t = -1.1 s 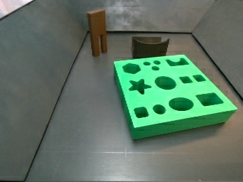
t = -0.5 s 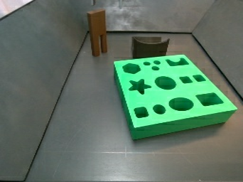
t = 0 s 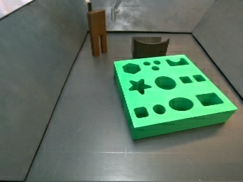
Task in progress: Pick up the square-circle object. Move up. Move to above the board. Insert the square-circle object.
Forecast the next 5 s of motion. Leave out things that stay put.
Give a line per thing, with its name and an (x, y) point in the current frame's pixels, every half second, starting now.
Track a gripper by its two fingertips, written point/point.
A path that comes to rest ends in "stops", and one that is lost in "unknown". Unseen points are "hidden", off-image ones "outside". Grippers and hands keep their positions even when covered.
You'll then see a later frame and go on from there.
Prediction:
brown two-pronged square-circle peg: (98, 32) (98, 32) (97, 32) (98, 31) (100, 24) (104, 10) (110, 3) (111, 2) (112, 2) (117, 2) (125, 2)
gripper: (113, 21)/(92, 17) (104, 30)/(87, 23) (100, 27)/(93, 24) (101, 26)/(93, 23) (102, 21)/(95, 18) (105, 2)/(97, 0) outside outside outside outside outside

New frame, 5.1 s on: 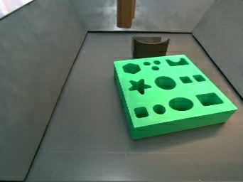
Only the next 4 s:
brown two-pronged square-circle peg: (126, 2) (127, 4) (128, 6) (129, 8) (138, 37) (147, 63) (158, 77) (158, 83) (159, 88)
gripper: outside outside outside outside (140, 29)/(131, 20) (150, 68)/(141, 55) (162, 80)/(154, 66) (161, 78)/(153, 65) (162, 88)/(154, 75)

